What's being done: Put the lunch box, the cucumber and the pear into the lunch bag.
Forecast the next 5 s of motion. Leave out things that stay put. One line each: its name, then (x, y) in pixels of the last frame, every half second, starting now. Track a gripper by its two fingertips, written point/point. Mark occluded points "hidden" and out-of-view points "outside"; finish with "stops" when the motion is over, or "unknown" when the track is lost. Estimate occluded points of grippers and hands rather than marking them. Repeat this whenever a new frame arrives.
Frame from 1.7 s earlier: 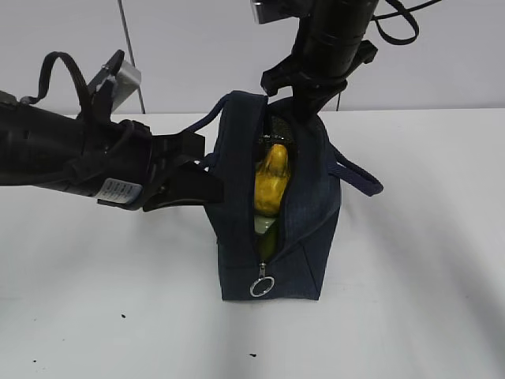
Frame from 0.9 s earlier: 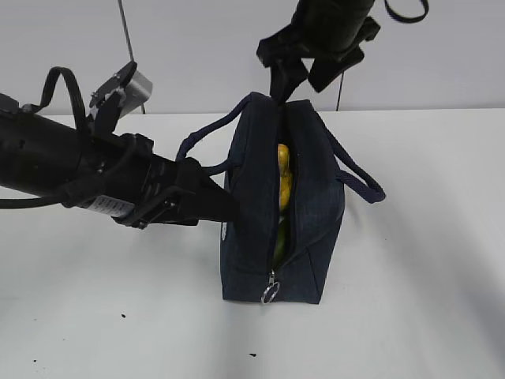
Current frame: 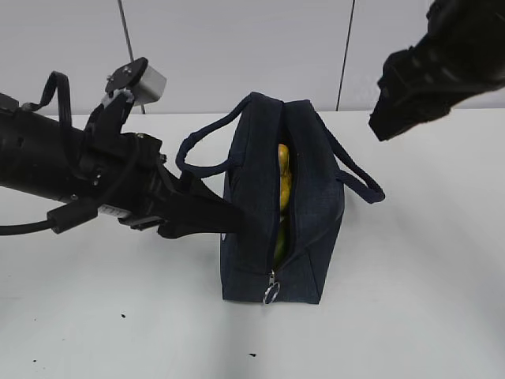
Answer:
robot's left gripper: (215, 210)/(237, 219) (222, 199)/(247, 211) (238, 203)/(256, 210) (247, 209)/(248, 210) (247, 211)/(247, 211) (248, 211)/(248, 211) (248, 212)/(249, 212) (249, 213)/(249, 213) stops
robot's right gripper: (376, 133)/(413, 116) (351, 257)/(379, 235) (320, 307)/(342, 278) (298, 346)/(318, 314) (287, 356)/(305, 323) (274, 338)/(288, 305) (273, 344)/(282, 313) (268, 327)/(278, 298) (266, 310)/(277, 283) (263, 305)/(276, 282) (273, 296)/(288, 273)

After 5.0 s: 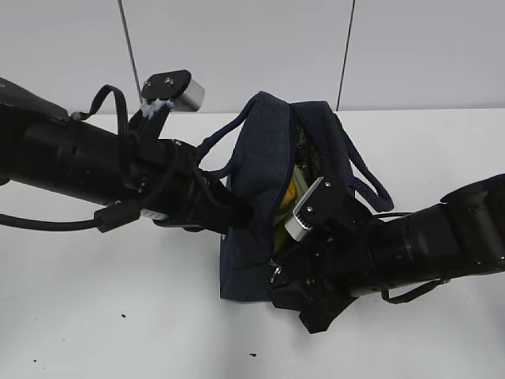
robot's left gripper: (251, 216)/(251, 216) (251, 216)/(251, 216) (251, 216)/(251, 216) (251, 217)/(251, 217) (251, 216)/(251, 216) (251, 217)/(251, 217) (251, 218)/(251, 218) (252, 217)/(253, 217) (243, 212)/(263, 221) (240, 220)/(259, 232) (245, 234)/(263, 247)
robot's right gripper: (273, 296)/(287, 273) (275, 309)/(289, 285) (274, 302)/(289, 279) (264, 305)/(282, 279) (249, 300)/(266, 276) (255, 290)/(257, 286) (264, 302)/(264, 302) (277, 291)/(277, 290) (278, 268)/(278, 268) (278, 248)/(278, 247) (273, 215)/(273, 214)

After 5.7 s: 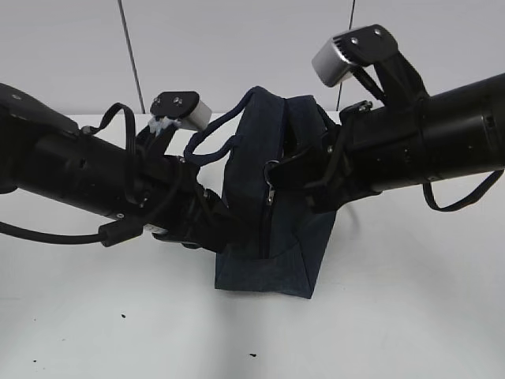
navy lunch bag: (276, 196) (277, 196) (277, 202) (277, 208) (277, 214) (277, 218) (278, 221) (279, 224) (278, 227) (277, 230) (276, 231)
robot's left gripper: (247, 234)/(250, 236) (248, 236)/(249, 236) (251, 242)/(251, 242) (247, 258)/(247, 258) (247, 275)/(248, 275) (248, 280)/(248, 280) (249, 284)/(252, 291) (222, 271)/(237, 294) (199, 157)/(226, 167) (238, 101)/(268, 97) (230, 120)/(255, 114)
robot's right gripper: (272, 178)/(273, 177) (274, 146)/(274, 146) (282, 125)/(283, 125) (276, 108)/(276, 107) (291, 73)/(291, 73) (288, 76)/(288, 76) (284, 81)/(284, 81) (283, 82)/(283, 82) (283, 88)/(284, 88) (277, 92)/(277, 92) (275, 93)/(275, 93)

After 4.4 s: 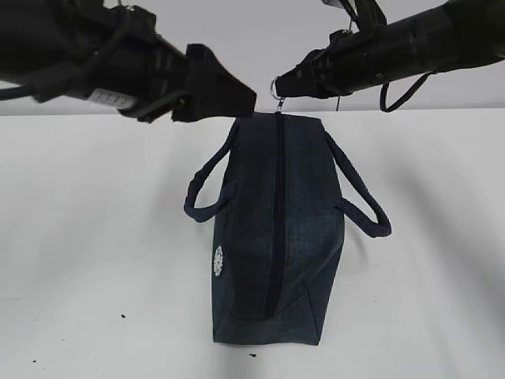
navy lunch bag: (277, 230) (276, 230) (276, 231) (276, 232) (276, 234) (276, 236) (265, 230) (258, 227) (258, 228) stops
robot's left gripper: (223, 102)/(253, 103) (241, 116)/(266, 111) (227, 126)/(251, 121) (244, 134)/(252, 132) (250, 142)/(252, 141) (250, 140)/(252, 139) (242, 132)/(244, 132) (237, 121)/(238, 120) (238, 122)/(239, 122) (237, 127)/(241, 126) (224, 121)/(245, 118)
robot's right gripper: (281, 89)/(282, 89) (275, 93)/(275, 93) (275, 94)/(275, 94) (276, 94)/(276, 94) (281, 101)/(281, 101) (284, 100)/(284, 100) (276, 106)/(276, 106) (275, 131)/(276, 131) (275, 134)/(275, 134) (279, 123)/(291, 125) (291, 88)/(309, 86)

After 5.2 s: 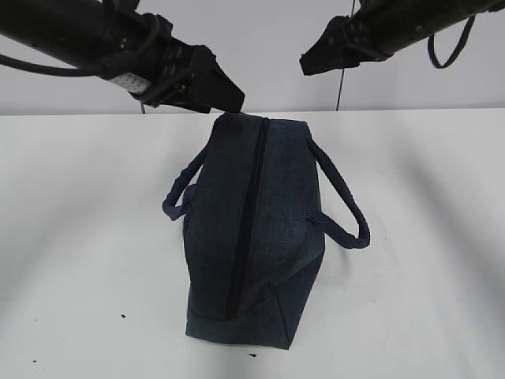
robot's left gripper: (218, 103)/(239, 102) (170, 58)/(193, 64) (59, 16)/(88, 23) outside outside stops
robot's right gripper: (307, 67)/(326, 63) (352, 34)/(376, 30) outside outside stops

